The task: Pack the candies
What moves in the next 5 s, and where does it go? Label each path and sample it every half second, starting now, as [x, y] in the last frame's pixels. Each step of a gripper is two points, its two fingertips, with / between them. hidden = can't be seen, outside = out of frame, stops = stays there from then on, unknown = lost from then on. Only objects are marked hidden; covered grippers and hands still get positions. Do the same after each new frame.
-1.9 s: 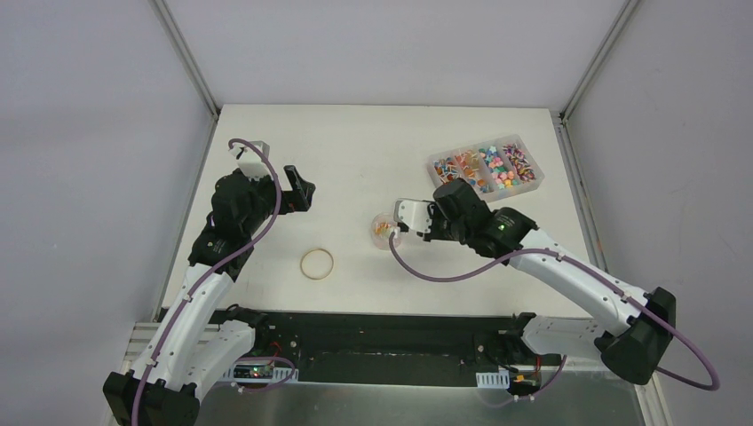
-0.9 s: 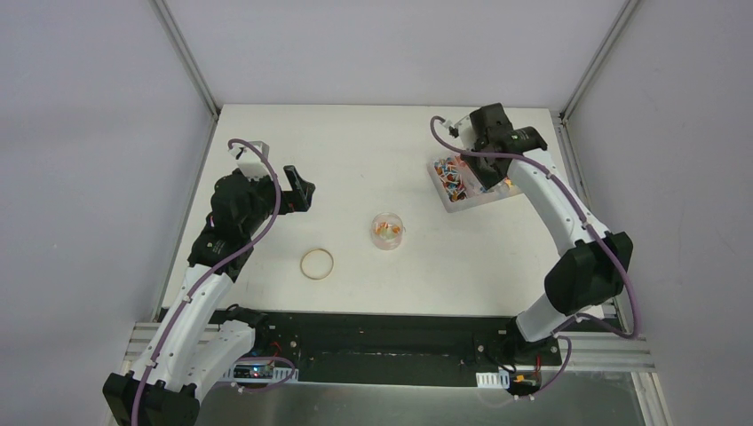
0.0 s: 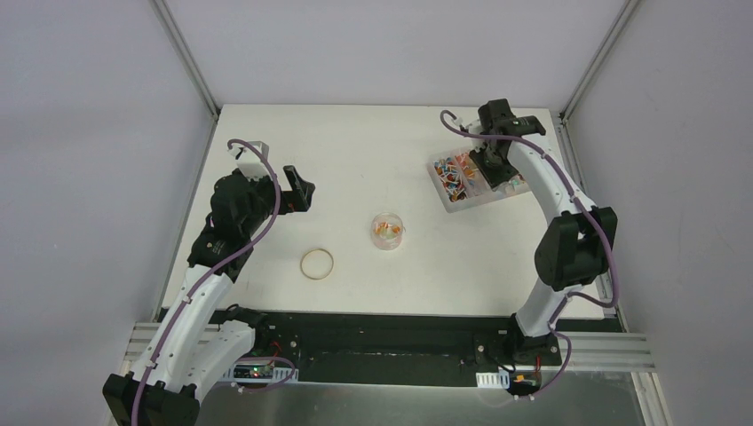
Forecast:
clear plastic scoop: [486, 181] [481, 184] [483, 186] [485, 190] [487, 193] [489, 194] [491, 192] [459, 197] [428, 205] [420, 212] [411, 220]
robot's right gripper: [496, 188]/[503, 184] [490, 187]/[496, 183] [489, 198]/[495, 194] [488, 198]/[495, 195] [491, 201]/[497, 199] [494, 197]/[500, 195] [493, 196]/[500, 194] [475, 198]/[480, 193] [458, 220]/[461, 213] [457, 230]/[458, 222] [452, 224]/[452, 216]

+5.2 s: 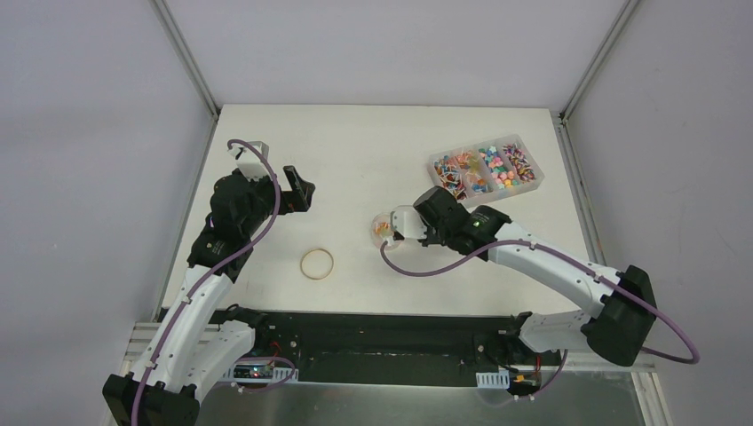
clear plastic scoop: [407, 224] [406, 224] [405, 224] [403, 223] [392, 219] [372, 212] [370, 206] [379, 200] [422, 184] [482, 180] [483, 181]
robot's left gripper: [280, 184]/[313, 184] [279, 184]/[313, 184] [279, 184]/[313, 184] [279, 184]/[313, 184] [286, 184]/[318, 186] [322, 193]/[342, 199] [334, 200]/[346, 204] [332, 200]/[346, 204] [311, 193]/[337, 199] stops
robot's right gripper: [450, 223]/[450, 215] [448, 224]/[448, 216] [447, 221]/[446, 213] [449, 220]/[448, 212] [432, 217]/[432, 209] [405, 223]/[407, 215] [400, 216]/[403, 208] [394, 206]/[397, 198] [440, 168]/[446, 162] [485, 169]/[493, 165] [493, 175]/[500, 171]

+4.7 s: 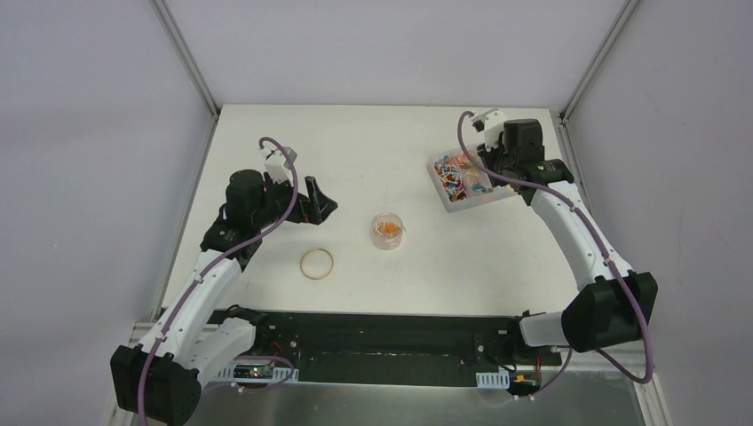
robot's right gripper: [492, 172]/[499, 168] [491, 177]/[498, 173] [486, 175]/[492, 171] [485, 178]/[492, 175] [486, 193]/[493, 190] stops

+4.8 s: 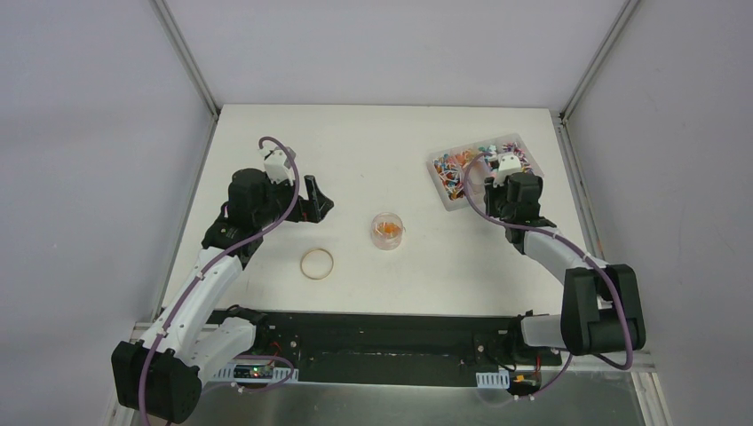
clear plastic scoop: [484, 182] [485, 184] [486, 185] [485, 186] [484, 188] [482, 182] [480, 175] [472, 166] [462, 157] [425, 189] [415, 219]
robot's right gripper: [487, 196]/[494, 195] [488, 188]/[495, 186] [495, 187]/[502, 184] [493, 191]/[499, 188] [491, 196]/[497, 193] [489, 193]/[495, 191] [488, 193]/[494, 191] [492, 190]/[499, 188] [478, 181]/[484, 176] [453, 204]/[456, 197] [445, 225]/[446, 217]

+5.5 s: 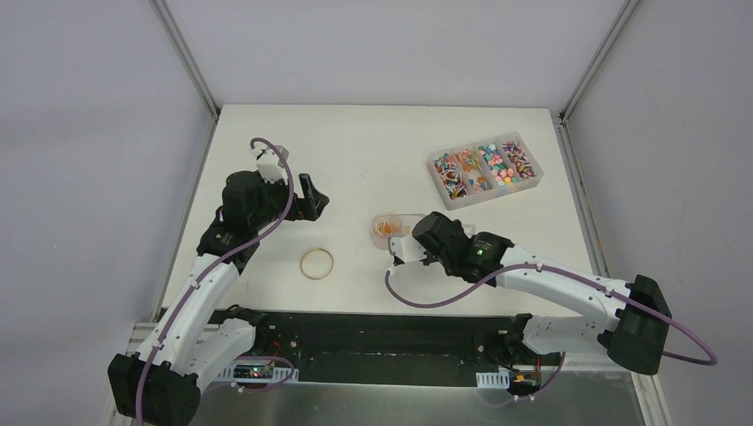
clear plastic scoop: [431, 225] [433, 221] [432, 217] [394, 211] [388, 211] [383, 211] [384, 208] [388, 205] [395, 196] [453, 174] [517, 156]
robot's left gripper: [297, 193]/[328, 197] [297, 193]/[328, 197] [296, 192]/[327, 196] [319, 195]/[340, 200] [343, 206]/[355, 208] [356, 208]/[356, 208] [358, 205]/[358, 205] [358, 203]/[358, 203] [359, 210]/[358, 201] [345, 195]/[360, 192] [316, 199]/[343, 203]
robot's right gripper: [447, 230]/[446, 222] [450, 226]/[448, 218] [448, 220]/[447, 213] [424, 220]/[425, 212] [402, 232]/[404, 224] [406, 227]/[409, 220] [411, 223]/[419, 202] [412, 210]/[417, 197] [414, 205]/[417, 197] [460, 165]/[467, 160] [517, 154]/[525, 151]

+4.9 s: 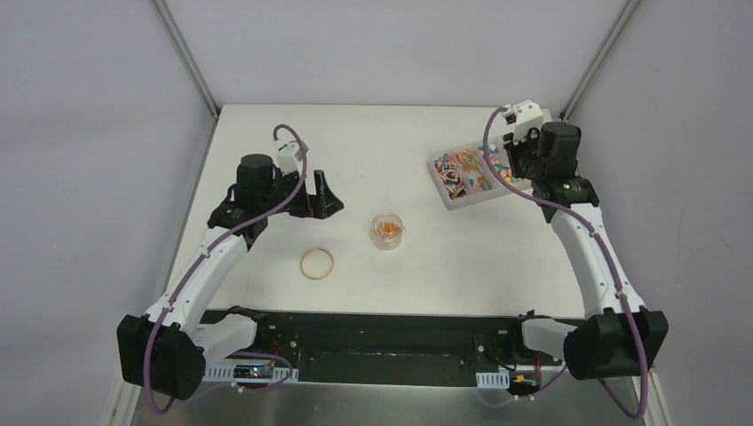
clear plastic scoop: [513, 157] [519, 159] [520, 163] [521, 168] [515, 168] [512, 169] [511, 172] [512, 174] stops
robot's right gripper: [512, 154]/[520, 150] [523, 159]/[531, 156] [520, 163]/[528, 160] [516, 164]/[523, 161] [510, 167]/[517, 164] [512, 180]/[519, 178] [512, 185]/[519, 184] [514, 192]/[521, 191] [516, 191]/[523, 190] stops

